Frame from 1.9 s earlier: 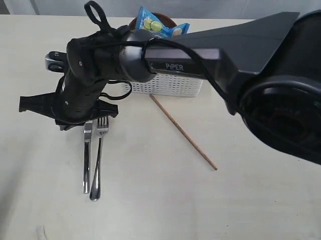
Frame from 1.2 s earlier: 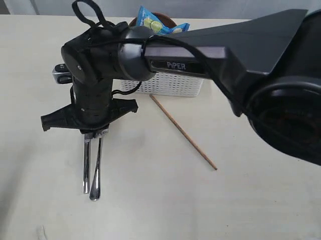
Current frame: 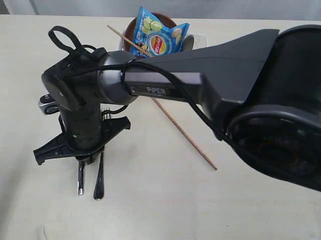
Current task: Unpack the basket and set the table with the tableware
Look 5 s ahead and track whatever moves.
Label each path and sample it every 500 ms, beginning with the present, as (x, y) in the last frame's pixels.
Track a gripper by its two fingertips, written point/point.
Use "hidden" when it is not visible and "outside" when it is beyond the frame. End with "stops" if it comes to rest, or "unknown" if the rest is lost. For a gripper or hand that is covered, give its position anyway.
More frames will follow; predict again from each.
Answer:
robot's right gripper: (88, 161)/(88, 161) (67, 145)/(67, 145) (62, 130)/(62, 130) (63, 131)/(63, 131) (73, 126)/(73, 126) (79, 126)/(79, 126) (83, 122)/(83, 122) (90, 121)/(90, 121) (131, 134)/(131, 134) (173, 119)/(173, 119) (171, 69)/(171, 69)

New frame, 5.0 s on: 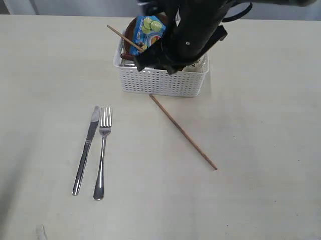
white ceramic bowl: (193, 55) (193, 55) (192, 55) (192, 55) (189, 56) (188, 49) (193, 42) (206, 36) (218, 31) (225, 24) (211, 75)
blue bag of chips: (157, 40) (157, 40) (157, 40) (156, 39) (147, 35) (144, 34) (147, 35) (152, 35) (156, 35) stops
brown round plate: (151, 38) (151, 38) (151, 38) (151, 38) (150, 35) (150, 33) (153, 34) (158, 36) (161, 38) stops
white plastic basket: (161, 65) (161, 65) (161, 65) (161, 65) (161, 67) (162, 69) (165, 69) (170, 69) (174, 68) stops
wooden chopstick: (145, 52) (145, 52) (145, 52) (145, 52) (146, 54) (139, 63) (136, 71) (141, 74) (148, 77) (152, 78) (152, 78)
shiny metal cup: (139, 68) (139, 68) (139, 68) (139, 68) (139, 70) (140, 73) (144, 74) (148, 74) (151, 74) stops
robot's right gripper: (171, 69)/(171, 69) (185, 24)/(187, 23) (176, 26)/(198, 23) (182, 50)/(203, 47) (197, 54)/(202, 53) (202, 41)/(204, 41) (215, 34)/(217, 33) (223, 19)/(225, 19) (238, 14)/(240, 14) (247, 2)/(250, 2) (229, 64)/(232, 63)

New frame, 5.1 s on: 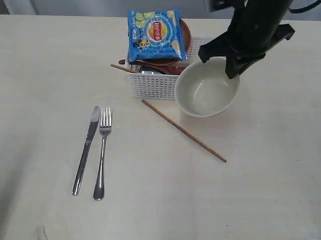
white ceramic bowl: (207, 88) (180, 133) (164, 169) (161, 175) stops
robot's right gripper: (229, 75)/(231, 74) (198, 137)/(199, 137) (181, 161)/(183, 160) (177, 159)/(187, 156) (172, 136)/(193, 128) (170, 58)/(195, 52) (205, 32)/(230, 34) (184, 27)/(204, 33) (176, 37)/(194, 43) (170, 39)/(187, 45) (168, 32)/(184, 37)

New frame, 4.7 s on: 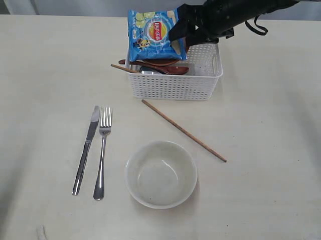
blue bag of chips: (156, 35) (156, 35) (155, 29) (153, 18) (255, 37) (297, 65) (304, 73) (300, 74) stops
robot's right gripper: (169, 37)/(185, 43) (167, 35)/(184, 41) (163, 40)/(175, 43) (165, 35)/(165, 35) (286, 29)/(287, 29) (305, 74)/(305, 75) outside (306, 78)/outside (302, 46)/outside (211, 19)/(231, 27) (178, 32)/(196, 40)

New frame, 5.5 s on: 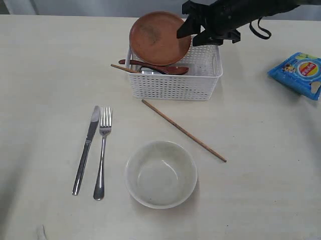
brown round plate: (160, 38) (160, 38) (159, 37) (159, 34) (182, 17) (239, 19) (266, 52) (264, 81) (253, 89) (260, 100) (252, 98)
dark wooden spoon: (155, 67) (155, 67) (153, 67) (151, 64) (145, 63) stops
shiny metal cup: (151, 74) (151, 74) (151, 74) (152, 74) (155, 71) (154, 68) stops
robot's right gripper: (177, 35)/(193, 44) (177, 40)/(192, 48) (181, 42)/(184, 44) (182, 35)/(185, 37) (210, 13)/(213, 15) (266, 11)/(270, 13) (291, 47)/(296, 48) (288, 83)/(293, 84) (276, 95)/(280, 96) (275, 94)/(275, 94) (272, 96)/(272, 96)

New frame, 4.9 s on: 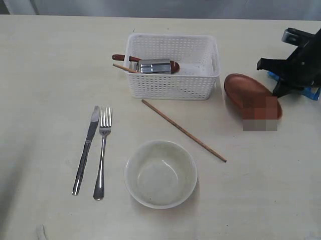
blue bag of chips: (302, 74) (302, 74) (302, 74) (302, 74) (302, 74) (302, 74) (302, 74) (302, 74) (302, 74) (302, 73) (308, 53)
brown round plate: (253, 98) (248, 100) (245, 102) (245, 101) (246, 99) (247, 94) (248, 90) stops
robot's right gripper: (273, 97)/(273, 97) (281, 72)/(281, 72) (246, 95)/(246, 95) (235, 93)/(235, 93) (239, 84)/(239, 84) (248, 78)/(248, 78) (265, 53)/(265, 53) (312, 56)/outside (308, 75)/outside (307, 82)/outside (315, 72)/(316, 72)

